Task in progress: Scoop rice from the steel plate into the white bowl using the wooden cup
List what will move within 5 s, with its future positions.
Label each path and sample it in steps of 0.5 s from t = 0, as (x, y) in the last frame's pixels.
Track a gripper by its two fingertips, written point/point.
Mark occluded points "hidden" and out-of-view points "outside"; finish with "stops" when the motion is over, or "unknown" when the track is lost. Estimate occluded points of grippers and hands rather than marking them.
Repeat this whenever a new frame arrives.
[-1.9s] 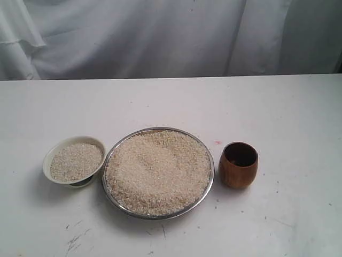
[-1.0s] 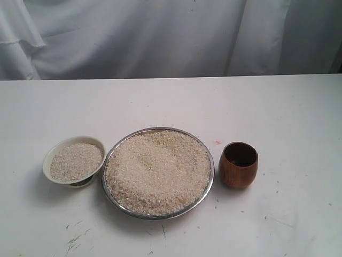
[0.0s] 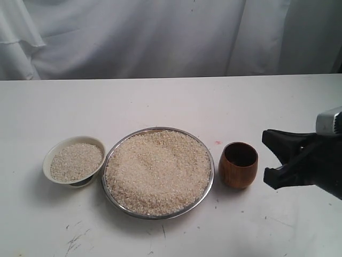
wooden cup: (238, 165) (238, 165) (238, 165) (238, 165) (238, 165) (238, 165) (238, 165) (241, 157) (247, 110) (221, 111) (189, 127)
robot's right gripper: (267, 134)/(267, 134) (255, 146)/(262, 142) (238, 181)/(275, 143) (242, 183)/(281, 154) (237, 187)/(274, 163) (221, 182)/(251, 160) (225, 180)/(247, 163) (224, 181)/(246, 163) (240, 126)/(270, 107) (218, 124)/(235, 87) (198, 141)/(193, 104)

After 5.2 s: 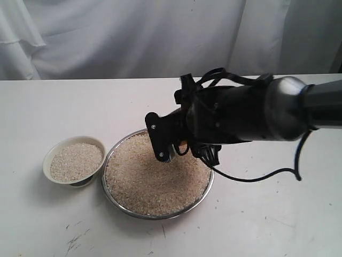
wooden cup: (178, 134) hidden (152, 152) (151, 158) (151, 159) (149, 155) (144, 144) (134, 132) (107, 128) (94, 129) (84, 131)
robot's right gripper: (199, 137)/(188, 103) (189, 135)/(170, 107) (177, 153)/(155, 128) (171, 170)/(152, 141) (166, 176)/(155, 143) (160, 176)/(159, 142) (156, 159)/(159, 123) (142, 149)/(149, 113) (118, 140)/(123, 104) (108, 138)/(101, 102) (105, 136)/(87, 103)

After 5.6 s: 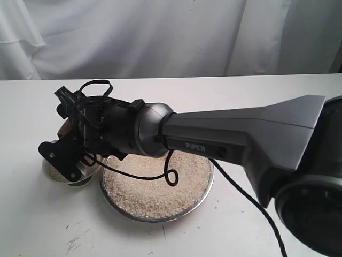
wooden cup: (72, 134) (67, 127) (61, 120) (108, 124) (168, 131) (149, 138) (130, 145) (132, 151) (138, 157) (141, 158) (145, 160)
robot's right gripper: (100, 135)/(73, 108) (99, 122)/(66, 101) (89, 113)/(52, 96) (111, 108)/(91, 73) (190, 136)/(169, 105) (166, 126)/(142, 104) (151, 145)/(125, 124) (152, 163)/(131, 137) (150, 175)/(136, 143) (152, 180)/(144, 147) (157, 179)/(153, 146)

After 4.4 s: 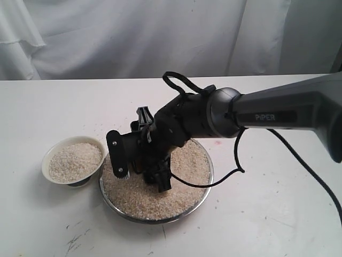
wooden cup: (140, 158) (144, 159) (147, 158) (138, 145) (123, 137) (107, 132) (96, 129) (88, 126) (82, 122) (73, 122) (66, 124)
robot's right gripper: (149, 180)/(140, 147) (156, 178)/(152, 145) (159, 175)/(155, 142) (152, 164)/(149, 129) (133, 153)/(132, 117) (104, 152)/(95, 117) (103, 137)/(88, 103) (105, 136)/(86, 105) (105, 130)/(81, 102) (98, 127)/(70, 101) (93, 127)/(61, 106)

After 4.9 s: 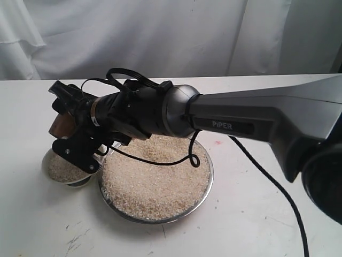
wooden cup: (66, 125) (64, 120) (59, 121) (76, 82) (120, 48) (200, 75) (234, 97) (236, 116) (239, 134) (233, 139) (234, 146)
robot's right gripper: (94, 127)/(63, 105) (94, 120)/(59, 101) (87, 112)/(48, 97) (85, 109)/(68, 72) (114, 51)/(143, 29) (190, 82)/(224, 68) (214, 128)/(246, 115) (220, 137)/(250, 127) (222, 144)/(252, 135) (219, 150)/(247, 139) (215, 152)/(244, 139)

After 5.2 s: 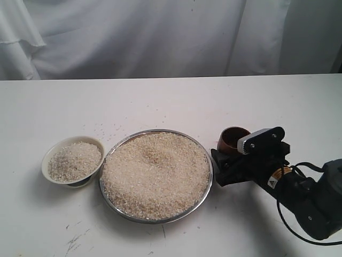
robot's right gripper: (214, 152)/(244, 138) (213, 134)/(246, 117) (244, 66)/(252, 62) (304, 26)/(304, 26) outside outside outside outside stops

